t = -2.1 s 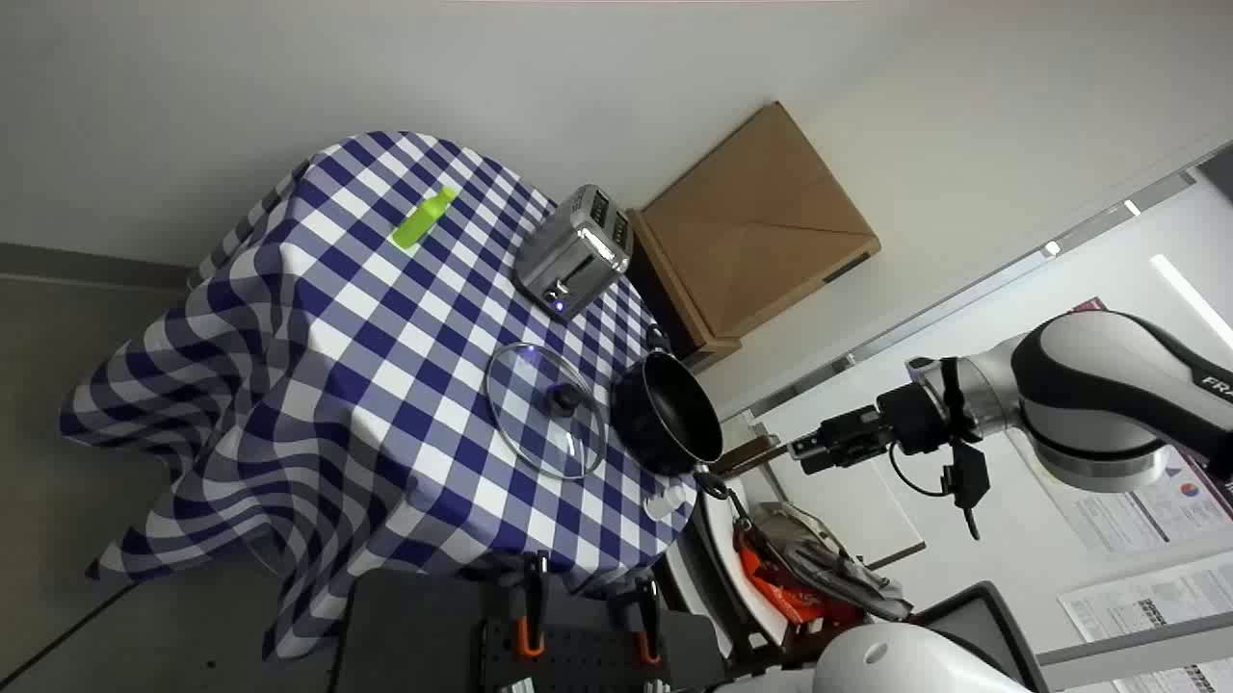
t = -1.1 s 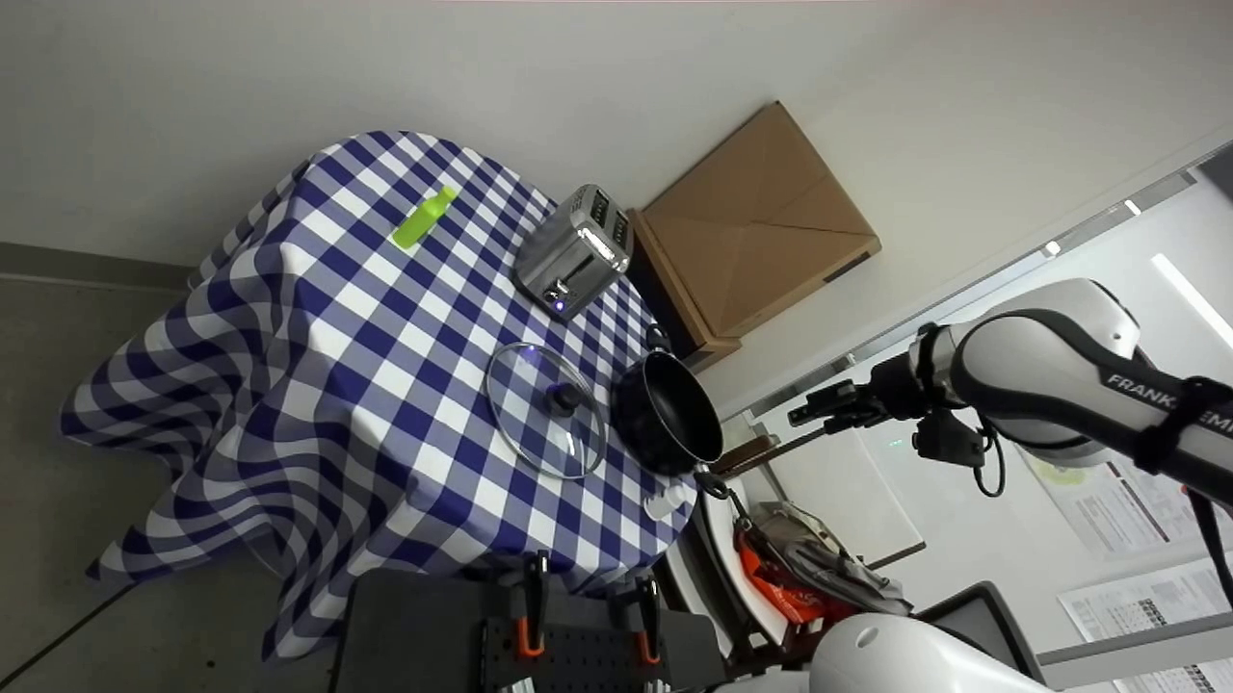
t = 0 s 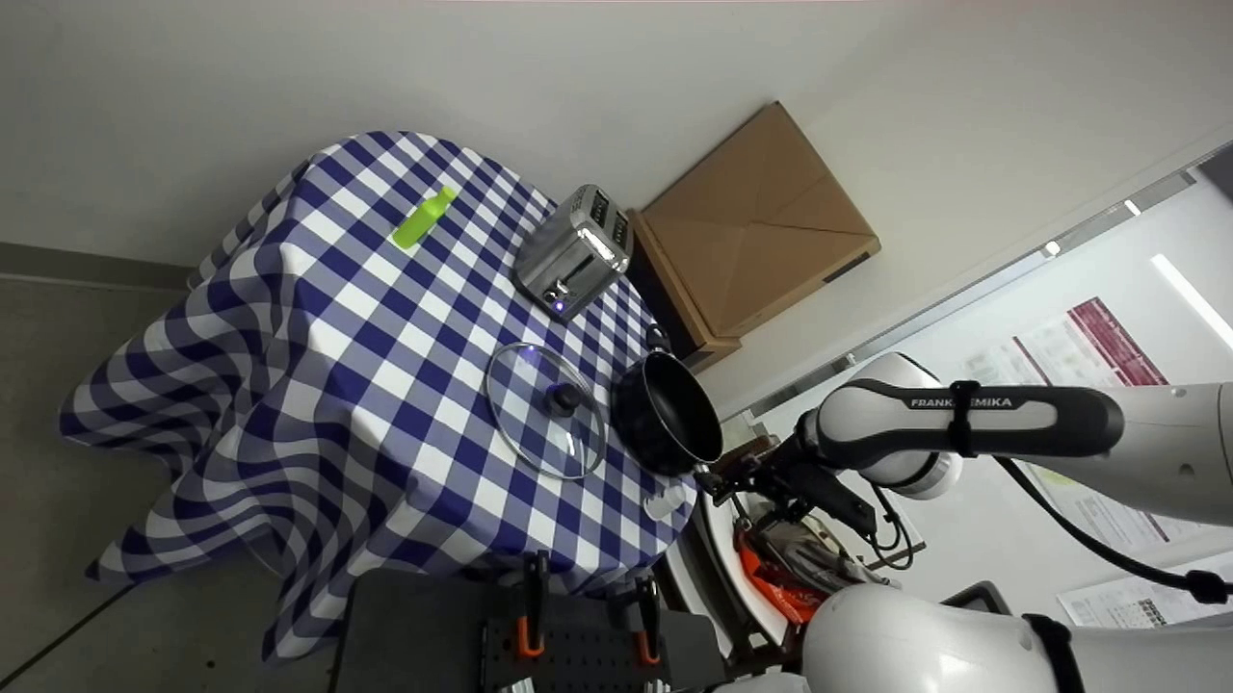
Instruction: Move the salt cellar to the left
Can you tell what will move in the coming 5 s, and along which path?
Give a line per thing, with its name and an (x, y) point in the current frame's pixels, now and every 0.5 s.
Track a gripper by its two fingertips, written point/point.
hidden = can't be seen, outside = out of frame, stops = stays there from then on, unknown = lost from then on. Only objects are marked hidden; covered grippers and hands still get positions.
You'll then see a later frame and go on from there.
white salt cellar: (665, 502) (665, 502) (665, 502) (665, 502) (665, 502) (665, 502) (665, 502) (664, 501) (663, 499) (625, 464) (587, 429)
gripper: (758, 528)/(717, 504) (739, 533)/(697, 510) (723, 531)/(683, 505) (720, 519)/(679, 493) (720, 519)/(679, 492) (713, 517)/(674, 486) (708, 517)/(670, 485) (692, 504)/(660, 479) (675, 503)/(657, 489) (660, 488)/(643, 474) (622, 443)/(603, 435)

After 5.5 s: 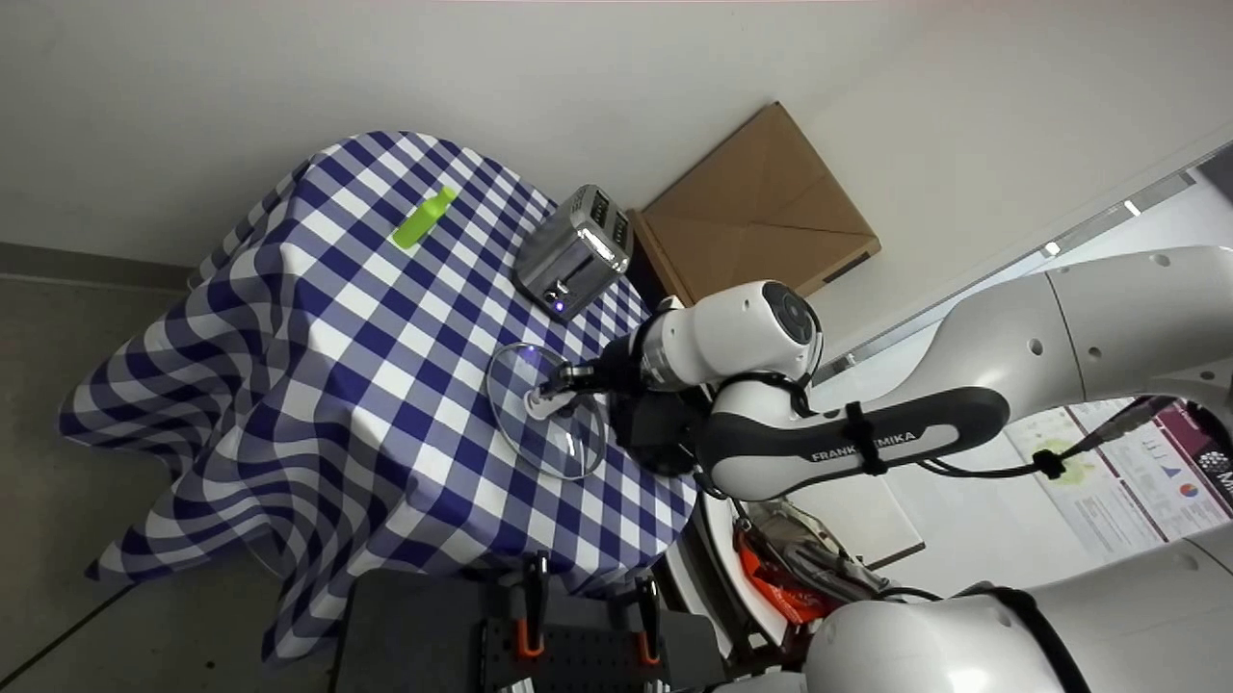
white salt cellar: (551, 397) (465, 347) (478, 202) (486, 229) (494, 257) (468, 275) (421, 287) (403, 306) stops
gripper: (565, 392)/(543, 391) (480, 338)/(450, 343) (500, 193)/(463, 193) (560, 169)/(527, 160) (531, 242)/(501, 232) (486, 290)/(457, 280) (440, 286)/(410, 275) (424, 308)/(393, 301) (436, 305)/(381, 291) (498, 293)/(438, 266) (586, 364)/(534, 332)

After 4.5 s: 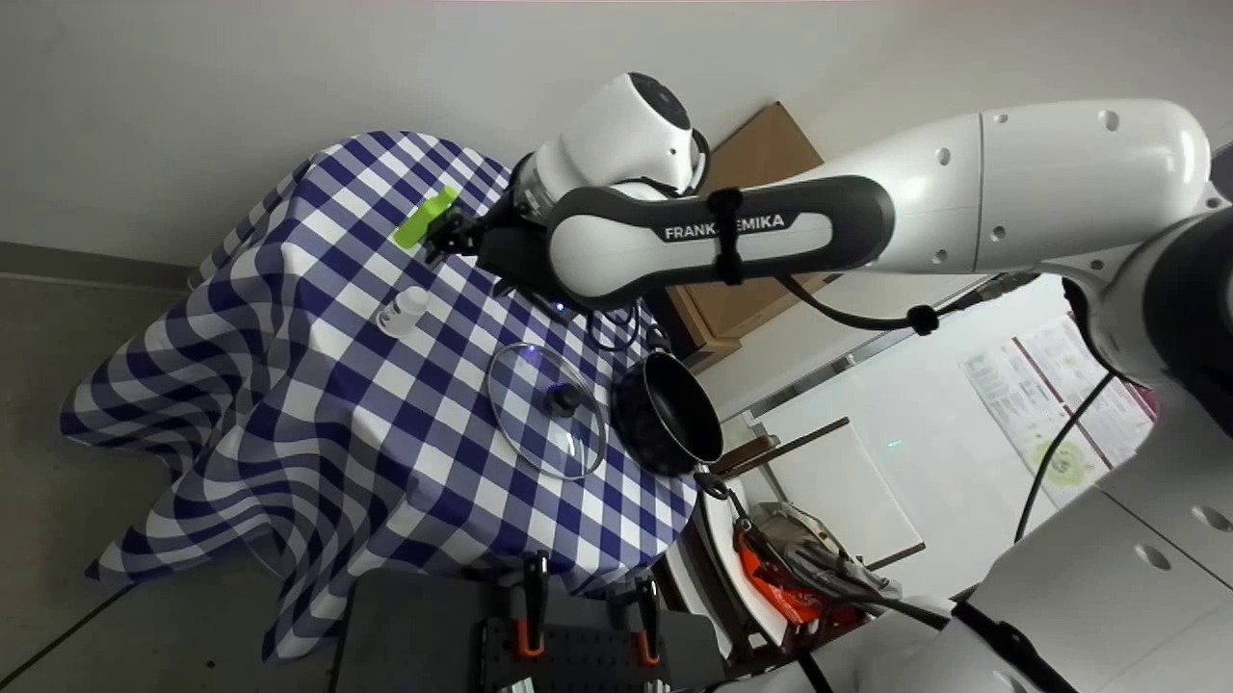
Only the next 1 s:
gripper: (492, 292)/(431, 265) (581, 359)/(528, 327) (681, 389)/(635, 359)

